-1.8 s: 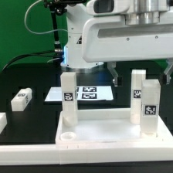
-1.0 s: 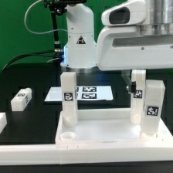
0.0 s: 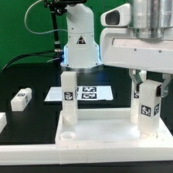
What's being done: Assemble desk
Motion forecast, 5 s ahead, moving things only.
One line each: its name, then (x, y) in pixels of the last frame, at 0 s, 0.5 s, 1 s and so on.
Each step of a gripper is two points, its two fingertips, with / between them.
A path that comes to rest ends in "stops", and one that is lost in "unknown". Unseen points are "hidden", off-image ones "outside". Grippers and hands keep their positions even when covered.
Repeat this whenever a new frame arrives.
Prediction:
gripper: (145, 91)/(159, 94) (149, 90)/(157, 94) (152, 90)/(156, 94) (140, 95)/(162, 100) (136, 97)/(167, 100) (132, 97)/(167, 96) (141, 96)/(157, 97) (142, 95)/(154, 98) (142, 95)/(146, 99) (140, 94)/(152, 101) (140, 96)/(170, 99)

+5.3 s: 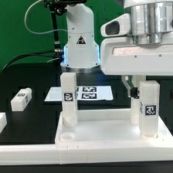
white desk leg: (149, 110) (149, 110) (149, 110) (148, 110) (148, 110) (148, 110) (149, 111) (151, 111) (153, 112) (152, 112) (149, 111)
gripper: (136, 96)/(170, 98) (138, 98)/(165, 97) (142, 97)/(156, 99) (142, 96)/(146, 100) (141, 94)/(157, 100) (135, 97)/(168, 99) (132, 97)/(167, 97) (141, 97)/(156, 99) (146, 96)/(151, 101) (150, 96)/(151, 101) (145, 97)/(169, 102)

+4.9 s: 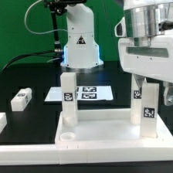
gripper: (146, 96)/(168, 102) (139, 98)/(171, 101) (141, 101)/(164, 102) (142, 100)/(152, 103) (148, 100)/(148, 104) (145, 97)/(156, 104) (135, 100)/(161, 103) (130, 101)/(165, 100) (138, 100)/(153, 101) (141, 98)/(147, 102) (144, 98)/(143, 103)

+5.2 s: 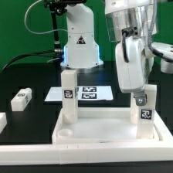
gripper: (144, 98)/(142, 103) (144, 94)/(142, 103) (131, 75)/(130, 81) (131, 75)/(130, 82) (100, 61)/(108, 62) (89, 62)/(105, 60) (55, 64)/(79, 60) (19, 61)/(47, 56) (10, 78)/(35, 73) (6, 89)/(29, 84) (2, 98)/(25, 93)

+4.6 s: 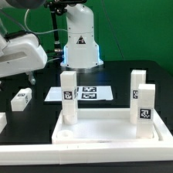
white desk leg: (22, 99) (22, 99) (22, 99) (22, 99) (22, 99) (21, 99) (21, 99) (19, 84) (16, 84) (15, 81) (14, 76)
gripper: (7, 89)/(30, 84) (2, 98)/(25, 94) (3, 100)/(26, 96) (4, 103)/(26, 101) (7, 102)/(28, 102) (12, 102)/(22, 102) (12, 102)/(22, 102) (10, 84)/(20, 83) (6, 88)/(16, 87) (5, 69)/(17, 68) (2, 68)/(14, 67)

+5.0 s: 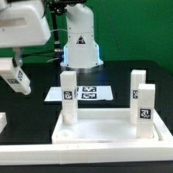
white desk leg: (14, 76) (13, 72) (33, 76) (49, 82) (58, 86) (61, 97) (61, 102) (62, 108) (62, 109) stops
gripper: (2, 68)/(14, 67) (7, 51)/(21, 49) (18, 59)/(32, 59) (35, 62)/(49, 61) (49, 67)/(64, 67) (53, 78)/(68, 78) (52, 84)/(67, 85) (54, 90)/(68, 90) (54, 91)/(69, 92) (50, 90)/(72, 92) (45, 90)/(78, 92)

